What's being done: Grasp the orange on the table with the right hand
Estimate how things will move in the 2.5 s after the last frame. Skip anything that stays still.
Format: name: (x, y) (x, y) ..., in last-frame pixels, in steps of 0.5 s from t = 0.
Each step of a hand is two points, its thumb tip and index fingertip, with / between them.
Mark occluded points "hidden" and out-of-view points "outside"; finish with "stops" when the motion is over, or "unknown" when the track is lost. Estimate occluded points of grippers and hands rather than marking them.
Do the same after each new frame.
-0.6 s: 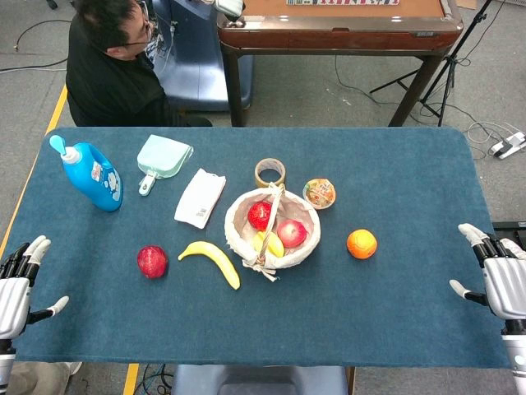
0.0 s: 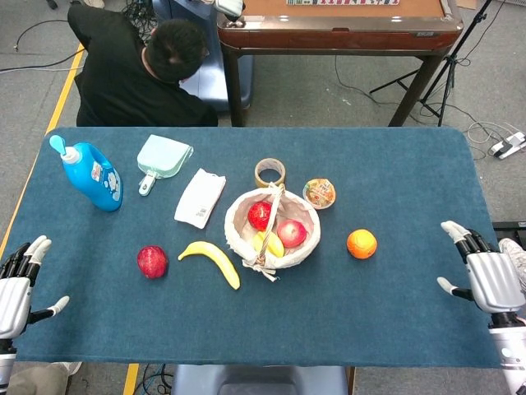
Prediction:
orange: (362, 244) (362, 244) (362, 244) (355, 239) (323, 225) (284, 211)
left robot hand: (67, 299)/(49, 241) (63, 301)/(45, 244) (62, 303)/(43, 245) (61, 303)/(42, 245) (59, 304)/(39, 246) (56, 305)/(35, 248)
right robot hand: (439, 279)/(442, 225) (394, 267)/(385, 218) (370, 261)/(359, 216) (357, 254)/(348, 221) (324, 243)/(316, 206) (316, 241)/(300, 191)

